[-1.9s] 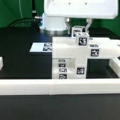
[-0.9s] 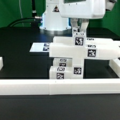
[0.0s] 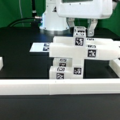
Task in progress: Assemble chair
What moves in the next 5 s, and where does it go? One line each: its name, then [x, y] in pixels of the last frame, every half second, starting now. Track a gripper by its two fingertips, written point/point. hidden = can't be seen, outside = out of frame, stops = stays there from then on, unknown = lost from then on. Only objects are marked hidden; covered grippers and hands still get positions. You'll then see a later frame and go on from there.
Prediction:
white tagged chair nut: [80, 33] [80, 33] [80, 33] [80, 33] [80, 33] [78, 33] [77, 33] [77, 33] [79, 33] [80, 33] [80, 34]
gripper: [74, 33]/[88, 35] [72, 33]/[92, 35] [70, 34]/[93, 34] [71, 34]/[93, 34] [75, 34]/[84, 34] [74, 35]/[83, 35] [73, 35]/[81, 35] [75, 34]/[81, 35] [77, 34]/[81, 35] [78, 34]/[82, 36] [77, 32]/[91, 34]

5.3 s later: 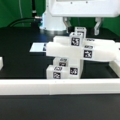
gripper: [72, 33]/[93, 34] [71, 34]/[94, 34] [68, 36]/[90, 35] [74, 35]/[83, 35] [75, 35]/[84, 35] [77, 35]/[84, 36] [78, 35]/[84, 36] [76, 34]/[89, 36] [73, 34]/[92, 35] [69, 34]/[92, 35] [69, 35]/[92, 34]

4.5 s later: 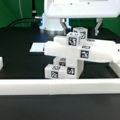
gripper: [69, 34]/[92, 35] [69, 35]/[92, 34] [75, 35]/[84, 35] [74, 35]/[84, 35] [74, 35]/[83, 35] [76, 35]/[83, 36] [78, 35]/[82, 36] [74, 35]/[86, 36] [70, 35]/[89, 35] [69, 34]/[92, 35] [68, 33]/[90, 34]

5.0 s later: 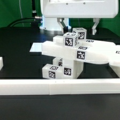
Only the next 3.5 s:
white tagged chair nut: [79, 34] [79, 34] [79, 34] [79, 34] [78, 34] [76, 34] [75, 34] [75, 34]
white chair assembly: [77, 56] [77, 56] [77, 56] [76, 56] [75, 56] [74, 55] [71, 55] [69, 55]
gripper: [68, 33]/[90, 34] [67, 34]/[90, 34] [67, 35]/[90, 33] [68, 35]/[87, 33] [72, 34]/[82, 34] [70, 34]/[80, 34] [72, 33]/[81, 35] [73, 33]/[79, 35]

